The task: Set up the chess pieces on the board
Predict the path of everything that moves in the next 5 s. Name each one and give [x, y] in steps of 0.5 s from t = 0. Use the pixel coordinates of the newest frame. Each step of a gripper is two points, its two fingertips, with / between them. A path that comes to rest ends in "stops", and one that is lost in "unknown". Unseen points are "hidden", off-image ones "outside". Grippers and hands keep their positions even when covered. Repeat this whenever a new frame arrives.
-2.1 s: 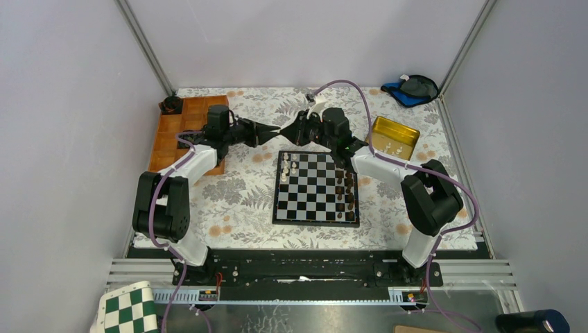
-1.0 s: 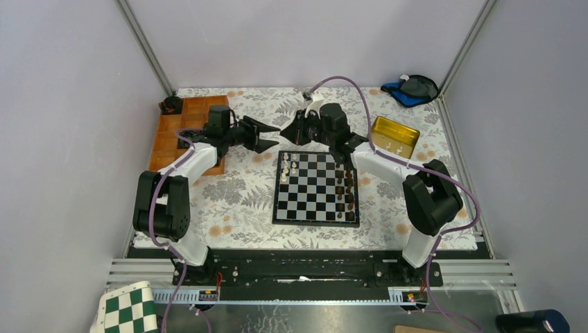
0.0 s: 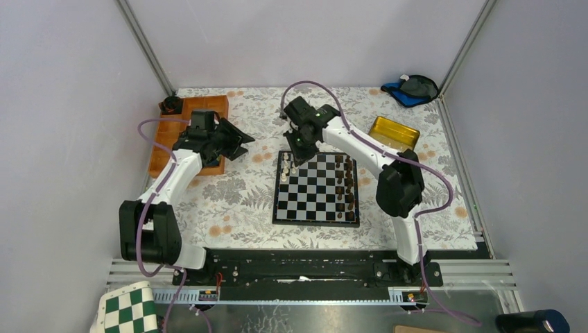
left gripper: [255, 139]/[249, 151] [253, 145]/[245, 155] [252, 147]/[244, 157] [252, 147]/[243, 157] [252, 147]/[243, 157] [252, 147]/[243, 157] [252, 148]/[243, 158] [252, 148]/[244, 158] [252, 149]/[244, 159] [252, 150]/[243, 160] [253, 143]/[238, 163]
right gripper: [296, 165]/[300, 165] [292, 177]/[297, 177] [292, 177]/[296, 177] [291, 177]/[296, 177] [291, 177]/[296, 177] [291, 177]/[296, 177] [291, 177]/[296, 177] [291, 177]/[296, 177] [290, 177]/[297, 176] [288, 173]/[299, 172] [300, 145]/[314, 142]

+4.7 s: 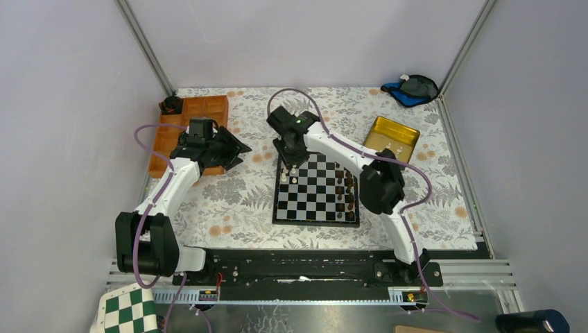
left gripper: [252, 150]/[243, 161] [252, 142]/[237, 162] [252, 142]/[235, 160] [251, 143]/[234, 160] [252, 144]/[233, 162] [252, 145]/[233, 163] [252, 147]/[233, 164] [252, 148]/[233, 165] [252, 148]/[233, 165] [250, 146]/[232, 163] [248, 145]/[230, 162]
right gripper: [288, 169]/[300, 166] [322, 139]/[335, 138] [373, 132]/[386, 135] [381, 136]/[396, 141] [381, 143]/[395, 148] [382, 143]/[394, 147] [384, 143]/[393, 146] [385, 143]/[392, 145] [386, 141]/[391, 143] [387, 138]/[392, 140] [379, 130]/[384, 131]

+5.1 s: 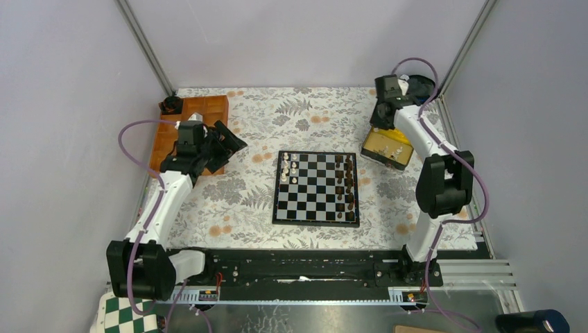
right gripper: [376, 127]/[380, 129] [329, 154]/[334, 154] [304, 182]/[309, 181] [295, 187]/[300, 186] [291, 189]/[296, 188] [290, 189]/[295, 188] [290, 189]/[295, 188] [290, 189]/[295, 188] [289, 189]/[297, 188] stops

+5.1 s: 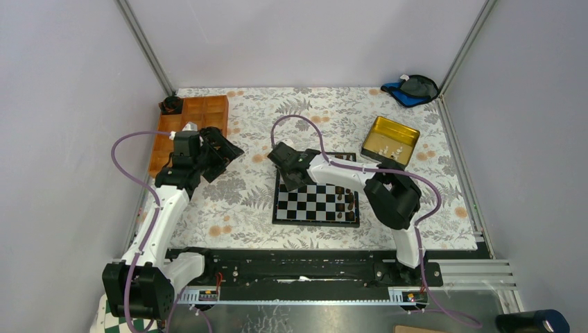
right gripper: [288, 190]/[300, 188] [301, 164]/[314, 163] [337, 136]/[350, 138] [371, 128]/[384, 133] [378, 138]/[392, 144] [378, 144]/[392, 150] [381, 145]/[391, 149] [383, 146]/[389, 148] [385, 143]/[389, 144] [366, 137]/[370, 138] [331, 157]/[336, 157]

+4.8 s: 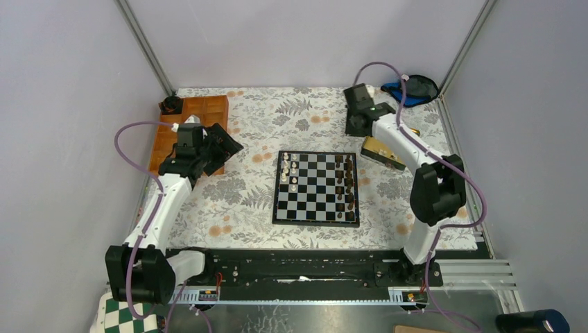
right gripper: [351, 134]/[356, 135] [309, 183]/[314, 182] [292, 202]/[297, 201] [288, 201]/[292, 201] [290, 196]/[295, 195] [290, 195]/[295, 194] [290, 197]/[296, 195] [288, 198]/[299, 195] [287, 191]/[300, 189] [335, 135]/[348, 137] [379, 127]/[392, 133]

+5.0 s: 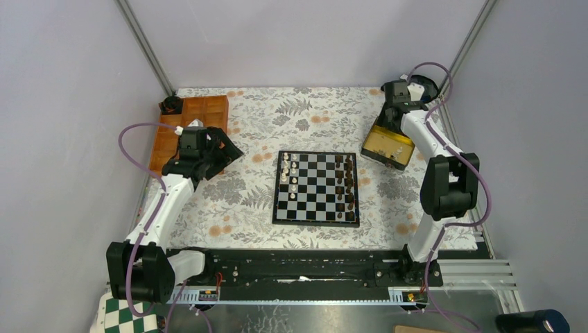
right gripper: [379, 127]/[392, 132] [386, 138]/[400, 144] [388, 145]/[402, 151] [392, 149]/[402, 154] [394, 151]/[400, 154] [395, 151]/[400, 152] [394, 148]/[399, 150] [387, 146]/[392, 147] [372, 150]/[377, 151] [347, 160]/[352, 161] [322, 171]/[327, 171]

